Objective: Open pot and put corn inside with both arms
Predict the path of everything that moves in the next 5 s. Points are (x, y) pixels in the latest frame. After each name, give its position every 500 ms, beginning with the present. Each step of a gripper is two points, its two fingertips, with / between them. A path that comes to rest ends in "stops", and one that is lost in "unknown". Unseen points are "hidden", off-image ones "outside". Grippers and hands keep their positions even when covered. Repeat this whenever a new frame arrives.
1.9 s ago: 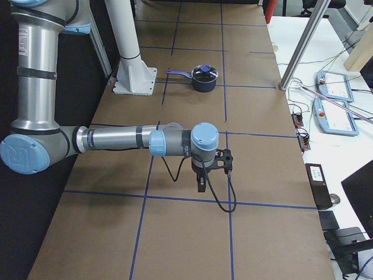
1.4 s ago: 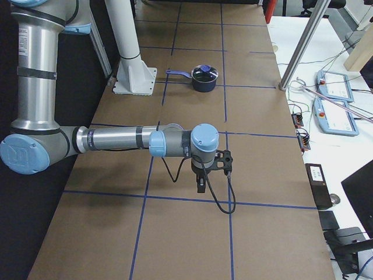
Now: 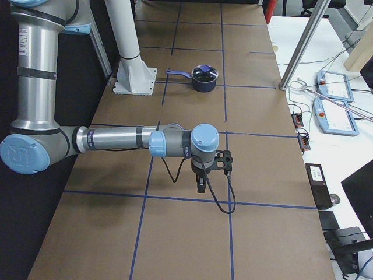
glass lid with blue knob: (205, 72) (205, 72) (205, 72) (205, 72) (205, 72) (205, 72) (205, 72) (205, 72) (205, 72) (205, 65) (204, 56)
robot's left gripper: outside (206, 1)/(203, 5) (205, 12)/(203, 15) (201, 32)/(201, 36) (203, 48)/(203, 55) (207, 57)/(206, 65) (207, 62)/(206, 71) (206, 67)/(205, 75) (206, 69)/(205, 75) (206, 61)/(205, 67) (206, 48)/(204, 52)

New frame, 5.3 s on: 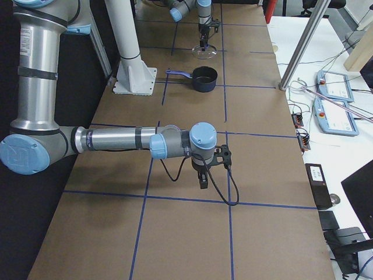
yellow corn cob: hidden hidden hidden hidden hidden hidden hidden (187, 136) (192, 117) (197, 98) (200, 86)
robot's left gripper: (205, 47)/(203, 52) (205, 49)/(203, 54) (202, 51)/(201, 56) (202, 52)/(200, 57) (205, 42)/(203, 48) (203, 27)/(202, 33) (201, 25)/(201, 31) stops
robot's right gripper: (200, 165)/(203, 184) (200, 165)/(203, 184) (199, 164)/(202, 184) (199, 164)/(202, 183) (201, 155)/(202, 173) (201, 137)/(199, 153) (192, 130)/(189, 143) (187, 133)/(185, 145) (187, 135)/(186, 141) (195, 106)/(195, 112) (205, 71)/(203, 75)

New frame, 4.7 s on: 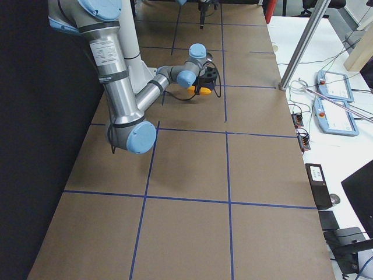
yellow corn cob: (199, 90) (201, 84) (203, 77) hidden hidden hidden (202, 80) stops
robot's left gripper: (201, 24)/(201, 30) (201, 24)/(201, 30) (201, 24)/(201, 29) (201, 23)/(201, 29) (202, 17)/(200, 23) (207, 2)/(204, 8) outside outside outside outside outside
robot's right gripper: (199, 88)/(198, 93) (206, 67)/(205, 71) (204, 72)/(202, 76) (204, 71)/(202, 78) (207, 81)/(203, 93) (208, 117)/(208, 132) (199, 164)/(203, 183) (194, 177)/(198, 197) (194, 178)/(197, 199) (195, 175)/(199, 195) (195, 174)/(198, 194)

